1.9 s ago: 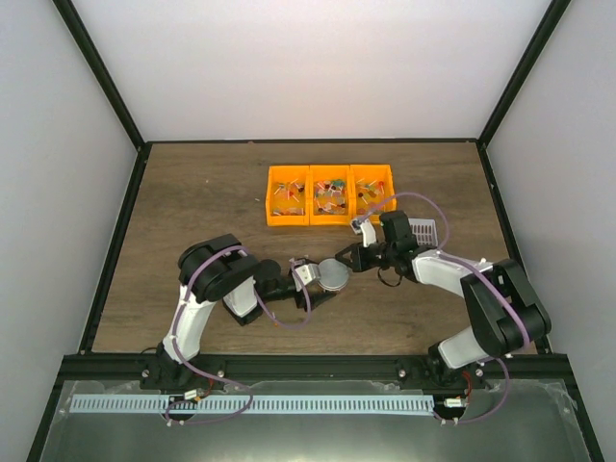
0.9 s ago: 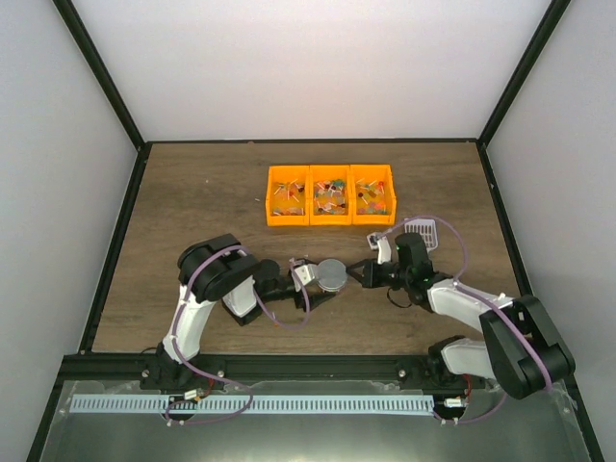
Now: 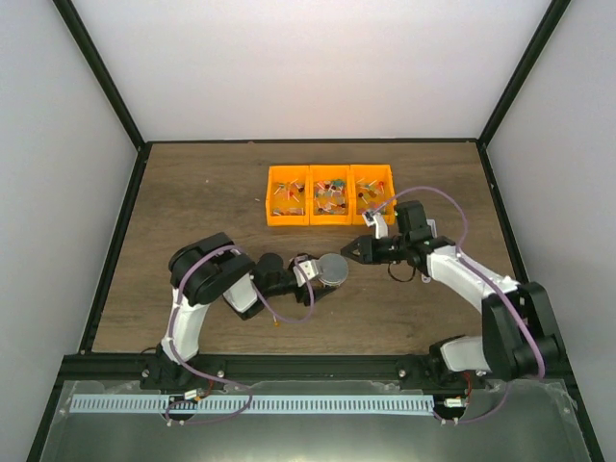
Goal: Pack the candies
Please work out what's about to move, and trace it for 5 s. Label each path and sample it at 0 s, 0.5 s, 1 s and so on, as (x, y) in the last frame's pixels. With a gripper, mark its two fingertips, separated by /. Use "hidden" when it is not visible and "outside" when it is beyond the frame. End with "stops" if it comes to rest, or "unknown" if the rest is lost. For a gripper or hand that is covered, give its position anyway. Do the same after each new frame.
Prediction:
round silver lid: (332, 268) (336, 274) (336, 277) stops
clear candy jar: (332, 274) (336, 281) stops
robot's left gripper: (326, 265)/(335, 290) (330, 271)/(336, 296) stops
robot's right gripper: (342, 252)/(347, 252) (343, 261)/(346, 261) (341, 261)/(343, 261) (346, 269)/(347, 269) (353, 279)/(353, 279) (349, 298)/(349, 298) (342, 255)/(346, 255) (341, 261)/(345, 261) (344, 263)/(345, 263) (351, 273)/(351, 273) (353, 283)/(353, 284)

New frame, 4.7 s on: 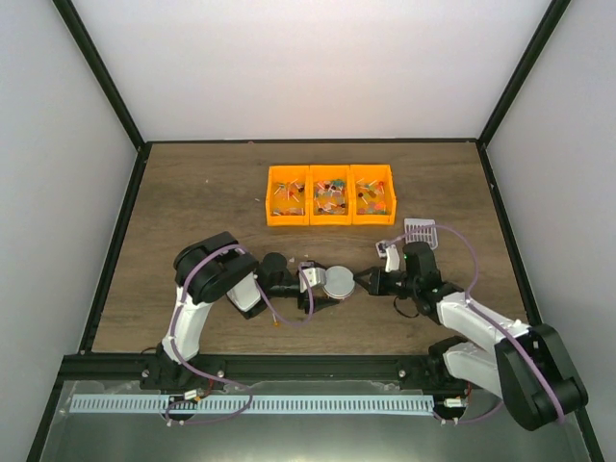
round silver lid: (339, 280) (338, 278) (338, 276) (338, 274) (338, 278) (339, 281) (338, 275) (337, 268) stops
clear candy jar: (338, 286) (338, 284) (338, 283) (338, 281) (338, 284) (338, 287) (337, 281) (336, 276) stops
robot's left gripper: (334, 275)/(338, 301) (332, 269)/(338, 295) (332, 269)/(338, 295) (332, 269)/(338, 294) (334, 274)/(338, 300) (335, 275)/(338, 301) (333, 265)/(339, 290) (330, 261)/(338, 285) stops
robot's right gripper: (353, 279)/(353, 279) (348, 276)/(351, 277) (342, 258)/(347, 258) (343, 260)/(344, 260) (347, 268)/(347, 268) (353, 277)/(353, 277) (347, 305)/(347, 305) (344, 275)/(349, 276) (339, 253)/(345, 253) (337, 251)/(343, 250) (338, 250)/(340, 250)

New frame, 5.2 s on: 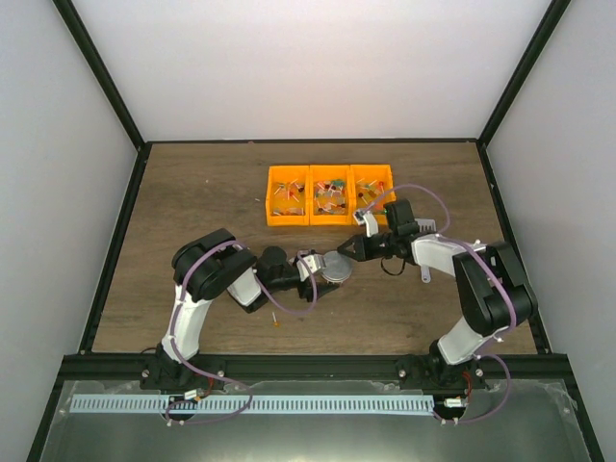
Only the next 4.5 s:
robot's left gripper: (329, 262)/(337, 286) (333, 268)/(338, 294) (334, 271)/(338, 297) (332, 268)/(337, 292) (324, 253)/(335, 276) (305, 259)/(321, 286) (288, 250)/(309, 275) (215, 205)/(248, 208) (181, 208)/(215, 208) (177, 209)/(211, 209)
robot's right gripper: (338, 252)/(340, 252) (344, 261)/(344, 261) (349, 268)/(349, 268) (350, 283)/(350, 283) (344, 297)/(344, 298) (353, 250)/(355, 250) (400, 199)/(417, 201) (413, 213)/(447, 219) (416, 215)/(451, 220) (416, 210)/(452, 215)

